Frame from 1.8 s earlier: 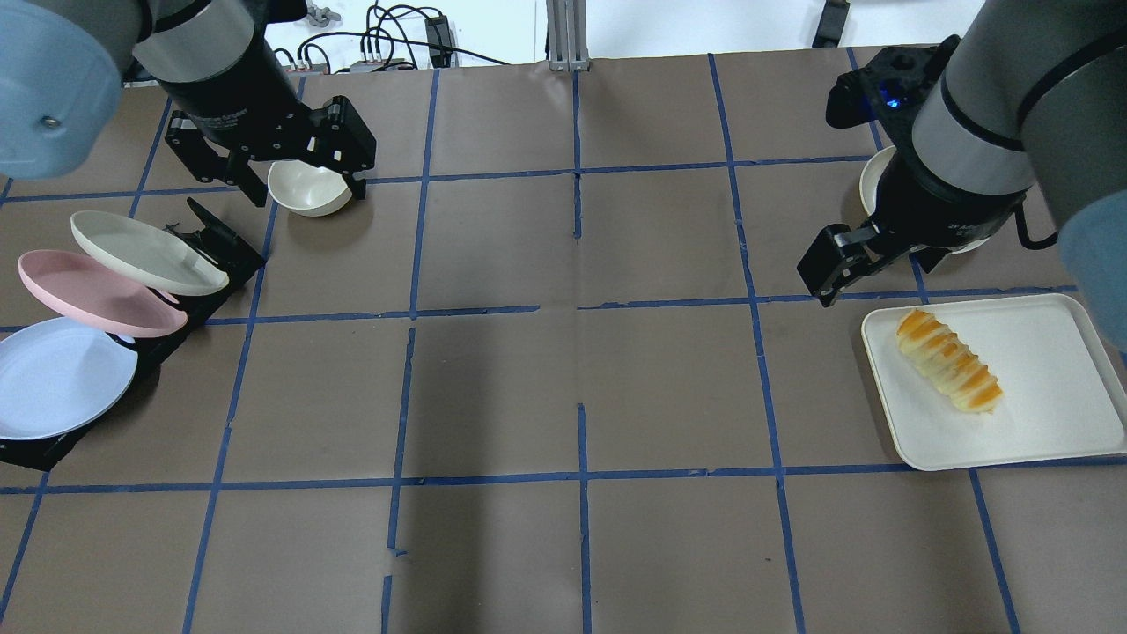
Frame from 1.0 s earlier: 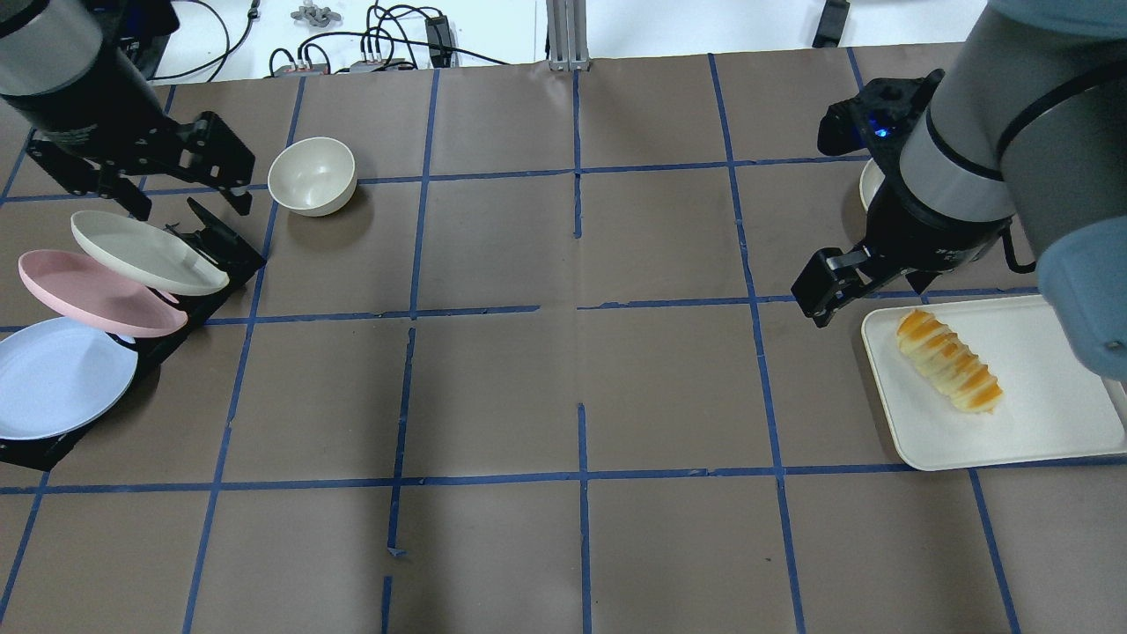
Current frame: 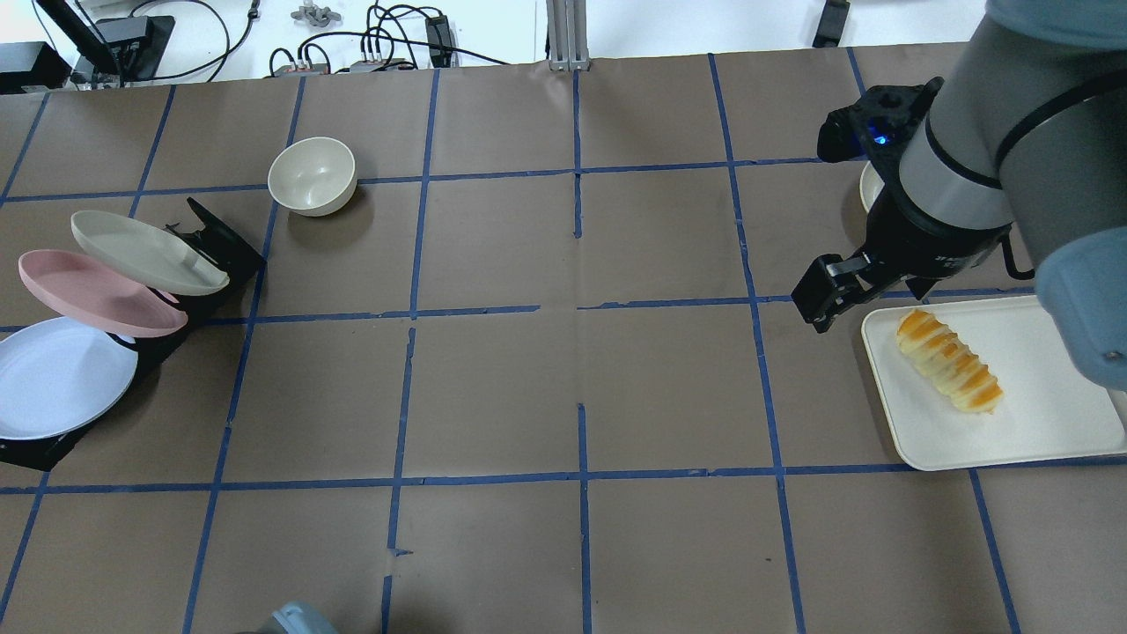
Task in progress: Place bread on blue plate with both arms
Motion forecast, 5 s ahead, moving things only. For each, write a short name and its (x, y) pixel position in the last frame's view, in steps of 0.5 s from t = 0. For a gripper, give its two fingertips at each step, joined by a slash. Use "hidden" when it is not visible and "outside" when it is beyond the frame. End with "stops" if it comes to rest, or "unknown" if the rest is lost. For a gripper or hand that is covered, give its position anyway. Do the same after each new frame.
blue plate: (55, 377) (55, 377) (55, 377) (55, 377) (55, 377) (55, 376) (29, 360) (59, 330) (91, 299) (123, 268) (330, 281)
robot's left gripper: outside outside outside outside outside/(11, 353) (3, 355)/(10, 355) outside outside outside (53, 214)/(56, 215) (279, 233)/(282, 234)
robot's right gripper: (819, 321)/(909, 292) (819, 325)/(909, 296) (844, 340)/(918, 294) (947, 359)/(1001, 307) (965, 387)/(1014, 336) (963, 406)/(1006, 365) (957, 408)/(1000, 369) (949, 390)/(992, 351) (953, 385)/(987, 356) (966, 378)/(972, 374) (979, 366)/(986, 362)

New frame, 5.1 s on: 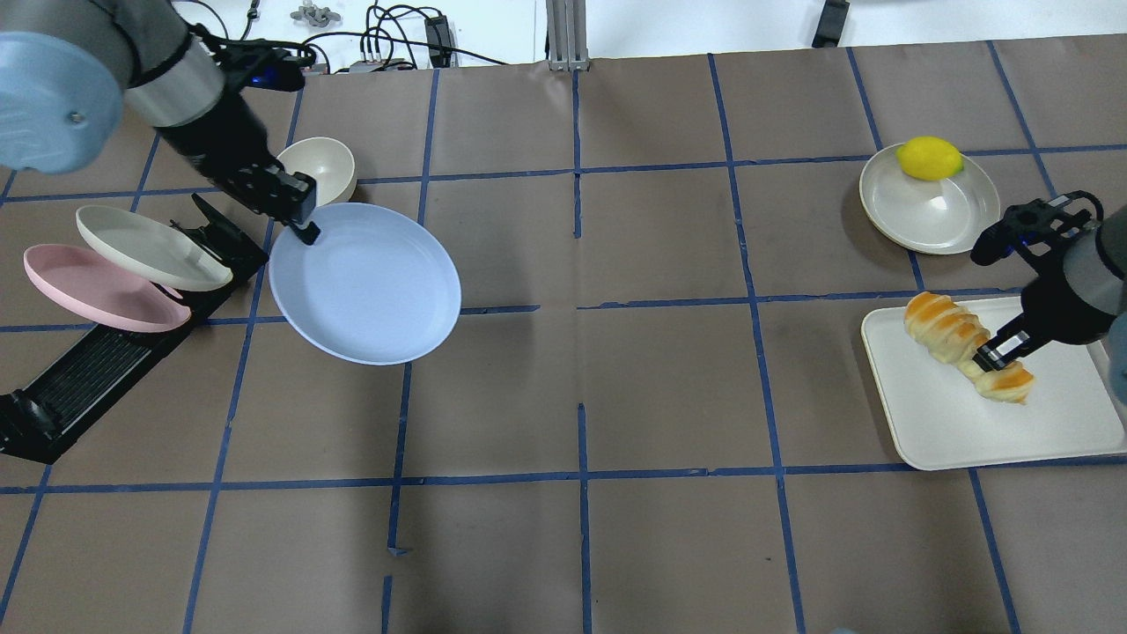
blue plate: (364, 284) (501, 300) (552, 311) (557, 306) (554, 317) stops
long golden bread: (967, 347) (935, 316) (862, 316) (808, 322) (725, 318) (617, 297) (571, 289) (562, 316) stops
robot's left gripper: (308, 236)/(312, 237) (449, 264)/(453, 265) (497, 279)/(501, 280) (518, 259)/(529, 259) (443, 236)/(500, 237) (322, 232)/(397, 237) (247, 227)/(335, 229) (225, 210)/(317, 211) (231, 210)/(321, 212) (225, 203)/(316, 205) (229, 189)/(321, 192)
robot's right gripper: (982, 362)/(989, 358) (951, 329)/(958, 326) (873, 330)/(881, 327) (814, 338)/(821, 336) (732, 331)/(740, 330) (617, 304)/(624, 304) (555, 300)/(562, 299) (550, 295)/(604, 282) (637, 251)/(707, 229) (809, 281)/(888, 253) (930, 332)/(1022, 303)

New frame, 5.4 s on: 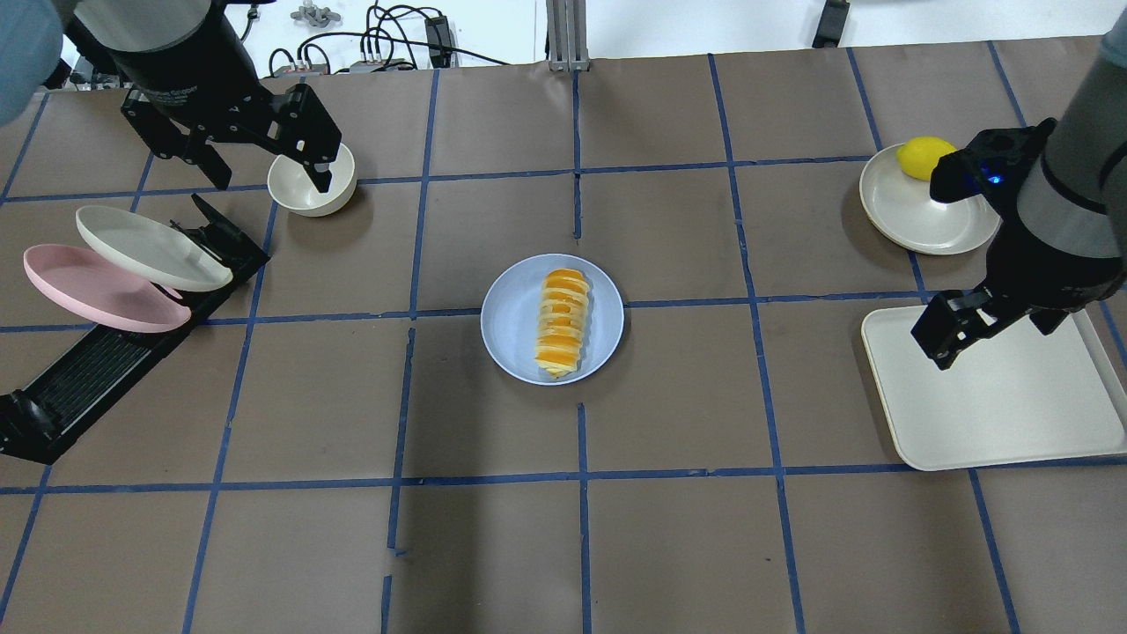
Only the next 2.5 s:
robot's left gripper: (231, 182)/(324, 185) (235, 192)/(328, 194) (236, 194)/(329, 195) (239, 200)/(331, 202) stops
robot's right gripper: (940, 358)/(1035, 327) (920, 363)/(1012, 335) (887, 347)/(977, 326) (866, 302)/(958, 286) (789, 270)/(883, 258) (770, 268)/(863, 255)

